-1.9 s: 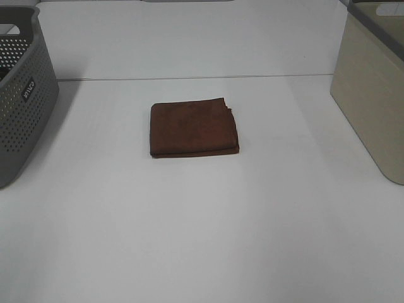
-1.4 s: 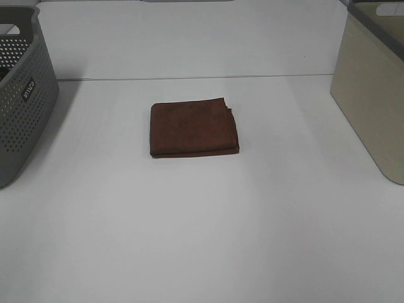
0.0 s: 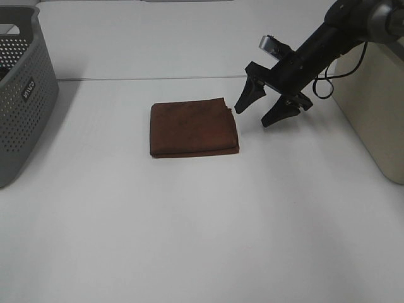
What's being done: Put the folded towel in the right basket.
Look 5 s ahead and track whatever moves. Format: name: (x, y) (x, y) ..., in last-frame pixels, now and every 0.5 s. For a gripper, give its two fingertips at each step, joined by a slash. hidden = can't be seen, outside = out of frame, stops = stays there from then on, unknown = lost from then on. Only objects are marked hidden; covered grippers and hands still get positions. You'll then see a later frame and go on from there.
folded brown towel: (193, 128) (193, 128) (191, 127) (206, 116) (289, 74) (371, 32) hidden hidden hidden hidden hidden
black robot gripper: (237, 112)/(264, 126) (222, 116)/(248, 129) (208, 124)/(225, 125) (217, 111)/(225, 110) outside outside outside outside outside outside outside

